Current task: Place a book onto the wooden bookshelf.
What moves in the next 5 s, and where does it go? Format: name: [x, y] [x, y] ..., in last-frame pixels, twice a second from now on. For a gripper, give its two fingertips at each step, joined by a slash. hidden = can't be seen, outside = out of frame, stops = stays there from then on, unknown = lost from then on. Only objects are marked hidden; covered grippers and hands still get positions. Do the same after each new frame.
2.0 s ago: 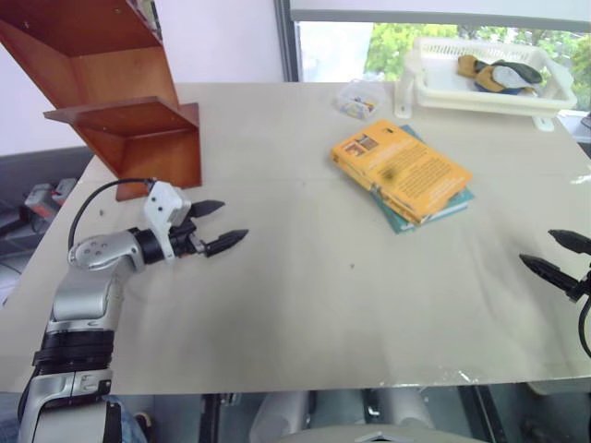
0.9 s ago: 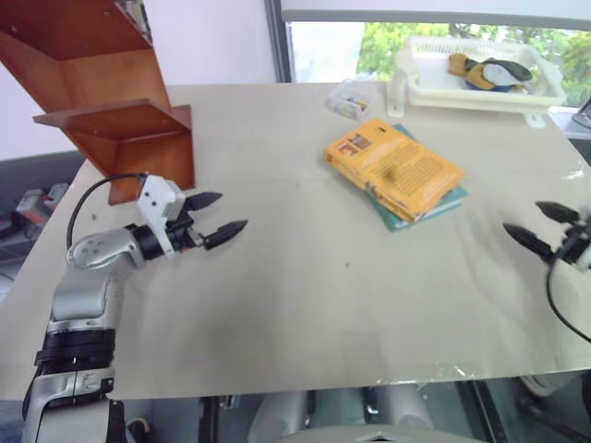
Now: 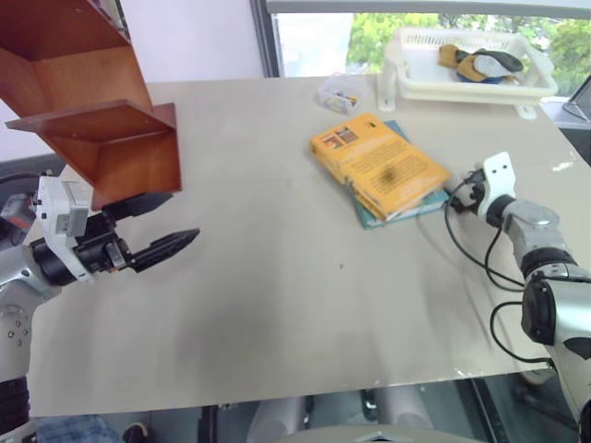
orange book: [380, 166] [372, 165] [367, 165] [362, 165] [353, 165] [344, 165] [345, 166] [342, 165] [332, 169] [321, 174] [325, 173]
teal book: [382, 172] [380, 173] [375, 172] [368, 173] [357, 175] [346, 176] [346, 178] [345, 178] [339, 182] stops
left gripper: [174, 195]/[200, 230] [171, 197]/[199, 232] [175, 188]/[203, 223] [178, 190]/[204, 225] [175, 190]/[201, 227] [172, 191]/[199, 228] [175, 193]/[201, 230] [179, 196]/[205, 232] [178, 198]/[204, 233] [175, 199]/[201, 234] [189, 187]/[215, 217]
right gripper: [466, 172]/[443, 187] [462, 173]/[433, 189] [456, 198]/[439, 223] [426, 201]/[412, 230] [407, 205]/[396, 238] [388, 209]/[380, 246] [386, 211]/[377, 246] [383, 211]/[373, 244] [366, 218]/[358, 254] [350, 233]/[349, 274] [379, 237]/[377, 278]

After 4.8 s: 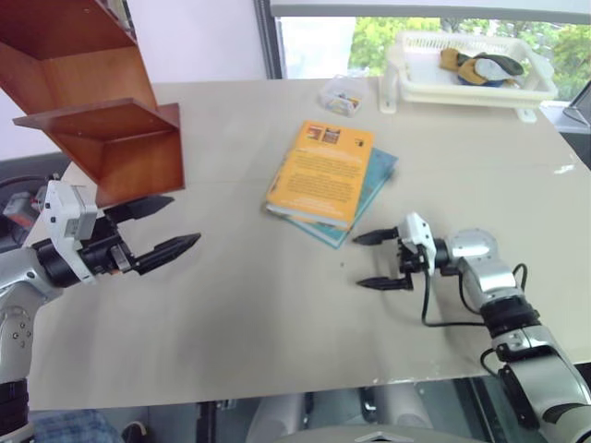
orange book: [321, 174] [330, 173] [331, 173] [345, 182] [357, 191] [357, 193] [347, 193] [338, 194] [299, 206] [276, 215] [265, 217]
teal book: [334, 186] [343, 186] [345, 186] [355, 194] [364, 201] [364, 202] [354, 202] [345, 201] [309, 212] [288, 219] [286, 220]
left gripper: [175, 198]/[201, 234] [209, 171]/[236, 191] [245, 166]/[269, 181] [284, 198]/[298, 219] [325, 246]/[325, 276] [336, 275]/[330, 311] [263, 246]/[268, 284] [191, 218]/[206, 257] [156, 207]/[178, 245] [150, 205]/[173, 238] [147, 209]/[170, 238]
right gripper: [352, 240]/[356, 282] [420, 233]/[410, 271] [472, 225]/[452, 261] [494, 217]/[471, 254] [506, 210]/[482, 248] [504, 203]/[481, 239] [460, 191]/[439, 220] [417, 179]/[396, 200] [367, 181]/[351, 207] [360, 169]/[343, 200] [338, 166]/[323, 203]

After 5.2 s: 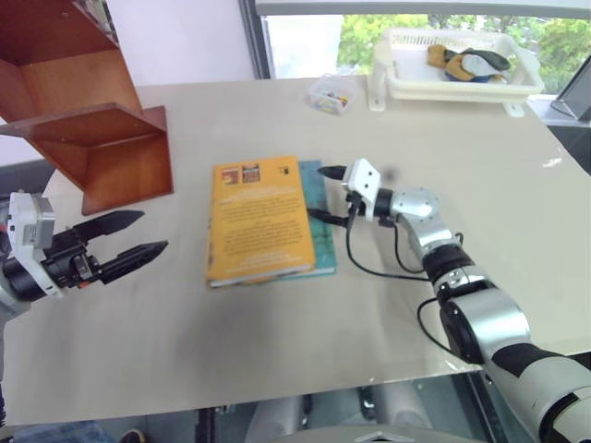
orange book: [260, 219] [256, 223] [260, 221] [265, 218] [262, 211] [260, 117] [262, 30] [140, 27] [88, 72] [115, 73] [97, 89]
teal book: [285, 220] [291, 218] [295, 217] stops
left gripper: [145, 212]/[168, 242] [156, 212]/[175, 232] [236, 205]/[225, 227] [253, 207]/[244, 221] [243, 202]/[237, 214] [237, 123]/[232, 136] [243, 13]/[236, 28] [139, 20]/[137, 34] [97, 60]/[100, 81] [125, 63]/[127, 81] [100, 74]/[103, 96]
right gripper: [317, 170]/[306, 211] [341, 176]/[331, 219] [429, 221]/[423, 269] [455, 258]/[462, 319] [457, 249]/[461, 309] [474, 185]/[484, 235] [501, 136]/[515, 172] [533, 102]/[556, 136] [536, 101]/[557, 132] [543, 98]/[562, 134] [543, 103]/[561, 137]

